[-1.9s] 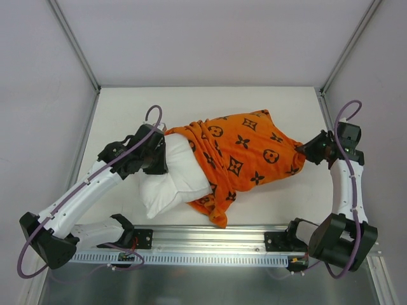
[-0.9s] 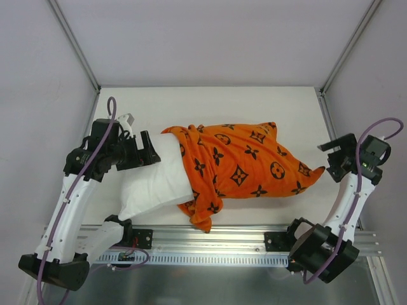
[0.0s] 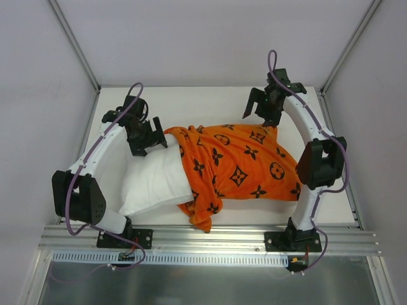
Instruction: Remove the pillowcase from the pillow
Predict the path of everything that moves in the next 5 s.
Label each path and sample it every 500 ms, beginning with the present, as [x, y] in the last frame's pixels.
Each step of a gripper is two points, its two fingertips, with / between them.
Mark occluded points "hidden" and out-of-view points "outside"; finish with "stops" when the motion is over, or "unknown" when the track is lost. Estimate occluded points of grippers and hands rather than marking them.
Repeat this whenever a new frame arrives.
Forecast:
white pillow: [189, 168] [192, 165] [185, 156] [179, 155] [210, 155] [220, 156] [221, 160] [215, 171] [212, 181] [214, 185] [216, 180]
orange patterned pillowcase: [235, 167] [235, 160] [232, 152] [237, 159] [262, 167] [270, 170] [262, 174] [260, 179] [262, 181] [271, 178] [280, 173]
robot's left gripper: [149, 154]/[167, 147] [158, 148]/[159, 148] [149, 144]/[150, 144] [135, 140]/[135, 140] [129, 141]/[129, 141] [142, 145]/[159, 135] [171, 158]/[172, 158] [154, 173]/[172, 167] [155, 149]/[176, 140] [173, 153]/[173, 153] [159, 150]/[160, 149]
robot's right gripper: [244, 118]/[263, 125] [252, 116]/[252, 116] [291, 107]/[291, 107] [320, 124]/[320, 124] [328, 131]/[328, 131] [297, 112]/[315, 127] [235, 116]/[258, 119] [227, 133]/[227, 133] [219, 141]/[219, 141] [231, 134]/[231, 134] [267, 125]/[267, 125]

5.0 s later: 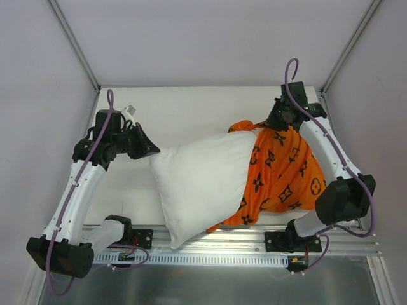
white pillow: [216, 180] [239, 160] [251, 148] [253, 149] [248, 150] [224, 150] [197, 148] [182, 146] [183, 145] [181, 139] [178, 137]
orange patterned pillowcase: [280, 173] [286, 174] [290, 175] [291, 175] [284, 175] [262, 170] [238, 167] [225, 166] [226, 161] [227, 145] [233, 143]
robot's left gripper: [159, 150]/[159, 149] [154, 133]/[155, 132] [166, 155]/[186, 154] [179, 153]/[198, 156] [198, 160]/[199, 160] [164, 146]/[165, 146] [129, 138]/[129, 138] [123, 140]/[124, 139] [121, 141]/[121, 141] [119, 140]/[119, 140] [115, 140]/[115, 139]
robot's right gripper: [267, 125]/[267, 125] [272, 101]/[289, 111] [282, 132]/[304, 142] [284, 155]/[307, 165] [284, 159]/[307, 169] [277, 161]/[300, 168] [262, 180]/[284, 180] [242, 211]/[261, 204] [260, 201]/[260, 201] [278, 153]/[278, 153] [297, 168]/[297, 168]

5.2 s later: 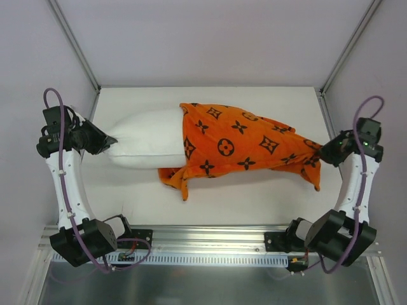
white pillow: [177, 138] [170, 145] [168, 156] [168, 157] [170, 160] [179, 159] [178, 159] [178, 159] [172, 164] [169, 171] [177, 171]
orange patterned pillowcase: [235, 144] [237, 154] [242, 166] [242, 167] [245, 171] [262, 177] [260, 178] [260, 178] [257, 178] [256, 180] [261, 183]
robot's left gripper: [114, 140]/[114, 140] [109, 140]/[111, 139] [104, 142]/[122, 126] [146, 152]/[165, 144] [157, 153]/[158, 153] [154, 154]/[154, 154] [160, 134]/[179, 129] [173, 134]/[196, 133] [185, 143]/[186, 143] [187, 149]/[188, 149] [182, 150]/[183, 150]
robot's right gripper: [317, 155]/[317, 155] [322, 146]/[332, 161] [272, 124]/[295, 132] [190, 134]/[214, 128] [194, 143]/[202, 141] [255, 142]/[255, 142] [248, 146]/[248, 146] [247, 147]/[248, 147] [227, 140]/[251, 138] [199, 134]/[221, 131] [242, 133]/[243, 133]

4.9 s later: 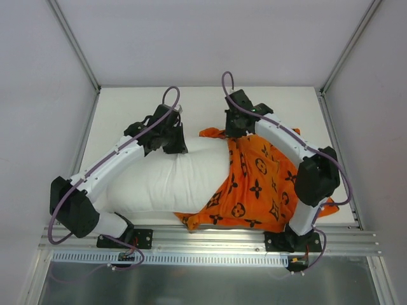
white pillow: [170, 175] [194, 158] [203, 149] [203, 149] [192, 143] [181, 146] [178, 147] [186, 150] [184, 157] [169, 142] [159, 128]
orange patterned pillowcase: [256, 182] [274, 186] [274, 187] [269, 188] [266, 172] [255, 157] [253, 154] [260, 149] [273, 153] [287, 145] [292, 137]
robot's left gripper: [186, 151]/[187, 151] [150, 137]/[150, 136] [158, 149]/[176, 146] [174, 174]/[196, 176] [187, 163]/[187, 163] [169, 160]/[170, 160] [170, 160]/[171, 160] [162, 151]/[163, 151] [145, 146]/[146, 145] [136, 138]/[136, 137] [112, 105]/[113, 104]
robot's right gripper: [228, 136]/[228, 136] [270, 129]/[270, 129] [269, 134]/[291, 142] [262, 188]/[283, 193] [266, 166]/[266, 166] [237, 145]/[260, 145] [210, 160]/[228, 157] [270, 152]/[270, 152] [297, 157]/[297, 157] [310, 150]/[310, 150] [332, 113]/[332, 113]

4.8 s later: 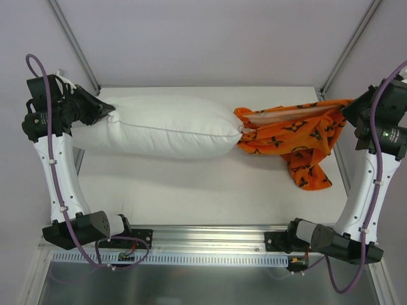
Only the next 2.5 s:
white pillow: [158, 127] [162, 129] [166, 131] [169, 128] [169, 121] [168, 128]
orange patterned pillowcase: [295, 136] [288, 140] [280, 144] [275, 147] stops
robot's left gripper: [113, 107]/[113, 107] [120, 127]/[121, 126] [127, 132]/[127, 131] [145, 148]/[150, 143] [132, 121]/[147, 108] [126, 132]/[144, 128]
robot's right gripper: [348, 108]/[348, 108] [284, 153]/[300, 161] [265, 155]/[285, 161] [262, 135]/[282, 141] [277, 124]/[299, 132] [292, 144]/[317, 153]

